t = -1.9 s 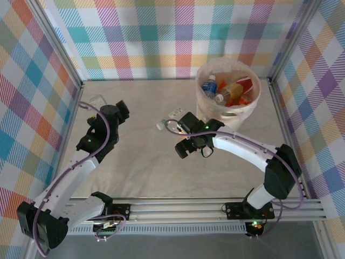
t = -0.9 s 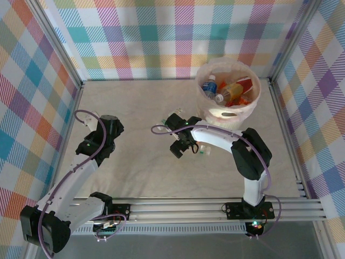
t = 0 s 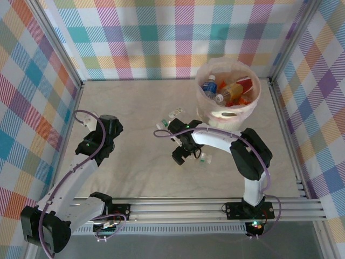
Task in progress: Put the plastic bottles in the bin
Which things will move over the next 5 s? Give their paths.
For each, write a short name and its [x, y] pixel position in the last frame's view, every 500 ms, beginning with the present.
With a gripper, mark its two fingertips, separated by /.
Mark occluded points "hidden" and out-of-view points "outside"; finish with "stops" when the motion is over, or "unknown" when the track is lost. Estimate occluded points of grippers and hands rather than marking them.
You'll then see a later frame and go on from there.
clear bottle with green label and white cap: [195, 155] [192, 161] [185, 145] [199, 115] [212, 86] [219, 77] [220, 80] stops
robot's left gripper: [93, 135]/[111, 122] [93, 135]/[111, 122] [92, 135]/[110, 122] [93, 134]/[111, 122] [97, 133]/[115, 122] [98, 134]/[117, 123] [99, 134]/[117, 123] [101, 133]/[119, 123] [114, 123]/[133, 116] [141, 109]/[158, 109] [161, 108]/[176, 111]
robot's right gripper: [181, 160]/[194, 148] [184, 163]/[193, 155] [175, 143]/[183, 136] [184, 90]/[196, 87] [210, 61]/[220, 64] [215, 64]/[224, 68] [215, 71]/[228, 77] [221, 73]/[239, 82] [225, 83]/[246, 91] [226, 105]/[246, 112] [228, 115]/[248, 122]

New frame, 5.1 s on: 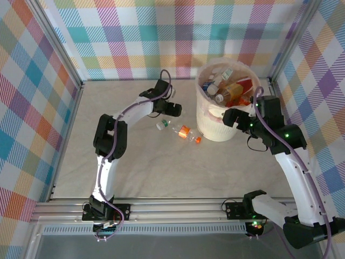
clear bottle with green neck band: [170, 119] [169, 117] [163, 114] [157, 111] [160, 83] [188, 56] [215, 64] [226, 80] [234, 91] [236, 94] [238, 97]
robot's left gripper: [163, 109]/[178, 112] [165, 113]/[178, 116] [161, 112]/[170, 113] [153, 111]/[161, 112] [153, 78]/[163, 78] [186, 47]/[195, 48] [216, 53]/[223, 59] [232, 70]/[237, 79] [232, 75]/[240, 92] [231, 75]/[240, 93] [199, 61]/[216, 76]
robot's right gripper: [228, 116]/[248, 123] [227, 117]/[248, 123] [227, 117]/[248, 123] [227, 117]/[247, 123] [233, 112]/[254, 118] [236, 112]/[257, 117] [237, 113]/[259, 119] [262, 113]/[284, 125] [263, 112]/[285, 125] [259, 112]/[281, 124] [244, 112]/[267, 119]

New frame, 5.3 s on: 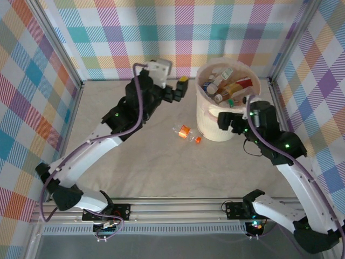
clear bottle with orange label and cap: [187, 133] [187, 133] [187, 133] [187, 133] [187, 133] [187, 133] [184, 136] [179, 117] [201, 94] [220, 83] [224, 86]
robot's left gripper: [158, 68]/[182, 76] [96, 106]/[118, 96] [85, 123]/[104, 108] [82, 125]/[100, 110] [80, 127]/[99, 111] [81, 127]/[99, 112] [81, 128]/[98, 112] [81, 128]/[98, 112] [85, 123]/[104, 110] [92, 118]/[111, 107] [93, 118]/[113, 107]
robot's right gripper: [222, 115]/[245, 117] [183, 128]/[204, 119] [166, 132]/[184, 120] [170, 134]/[184, 121] [175, 134]/[188, 121] [177, 137]/[189, 124] [177, 139]/[186, 130] [169, 119]/[178, 113] [195, 69]/[207, 69] [217, 68]/[227, 73] [222, 72]/[236, 81]

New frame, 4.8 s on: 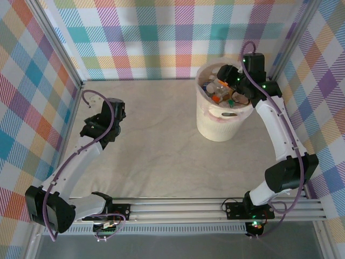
clear bottle with orange label and cap: [224, 86] [224, 86] [225, 86] [226, 88] [225, 89] [222, 90] [219, 91] stops
robot's left gripper: [93, 118]/[112, 107] [94, 117]/[114, 106] [94, 117]/[114, 106] [95, 116]/[115, 105] [95, 116]/[115, 105] [92, 116]/[112, 104] [86, 120]/[106, 107] [85, 121]/[106, 108] [87, 122]/[107, 110] [88, 122]/[108, 110] [83, 124]/[103, 112]
robot's right gripper: [222, 73]/[232, 80] [224, 71]/[240, 81] [231, 68]/[250, 76] [232, 74]/[250, 81] [231, 73]/[253, 80] [232, 83]/[254, 90] [236, 98]/[258, 105] [232, 84]/[255, 91] [231, 92]/[253, 98] [233, 93]/[256, 98] [243, 114]/[265, 121]

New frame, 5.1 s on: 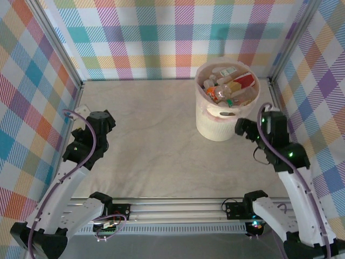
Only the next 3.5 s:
clear bottle with green label and white cap: [222, 75] [222, 75] [222, 75] [220, 73] [218, 71] [216, 69] stops
clear bottle with green neck band: [239, 99] [239, 99] [239, 99] [238, 97] [235, 92] [234, 91] stops
clear bottle with orange label and cap: [218, 93] [218, 93] [218, 93] [217, 91] [214, 88] [213, 86] stops
white bin with plastic liner: [225, 99] [225, 99] [225, 99] [224, 97] [222, 94] [221, 92] stops
robot's left gripper: [81, 127]/[102, 114] [81, 142]/[102, 131] [89, 138]/[108, 130] [95, 132]/[115, 128] [99, 131]/[118, 127] [106, 132]/[124, 129] [110, 129]/[128, 127] [111, 129]/[128, 128]
robot's right gripper: [242, 122]/[264, 129] [234, 140]/[255, 143] [235, 134]/[255, 136] [232, 129]/[251, 129] [229, 129]/[246, 129] [228, 126]/[245, 126] stops

